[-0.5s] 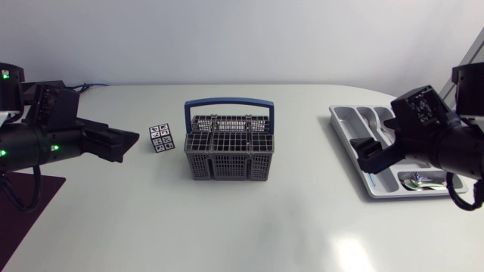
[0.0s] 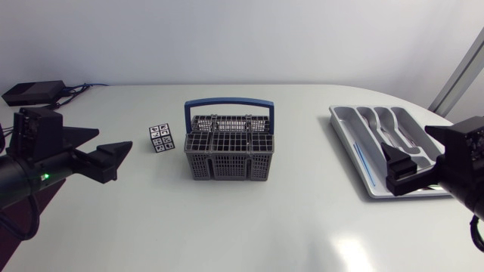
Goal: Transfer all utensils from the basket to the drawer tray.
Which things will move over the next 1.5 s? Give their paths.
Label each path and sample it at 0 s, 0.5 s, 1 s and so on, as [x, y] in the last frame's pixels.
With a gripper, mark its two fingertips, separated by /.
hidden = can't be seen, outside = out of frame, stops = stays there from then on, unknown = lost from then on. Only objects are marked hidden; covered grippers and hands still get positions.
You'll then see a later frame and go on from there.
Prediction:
robot's left gripper: [99, 130]/[134, 144] [81, 140]/[121, 152] [70, 155]/[112, 163] [61, 166]/[103, 168]
robot's right gripper: [378, 147]/[424, 130] [381, 161]/[428, 153] [380, 169]/[423, 168] [380, 169]/[423, 168]

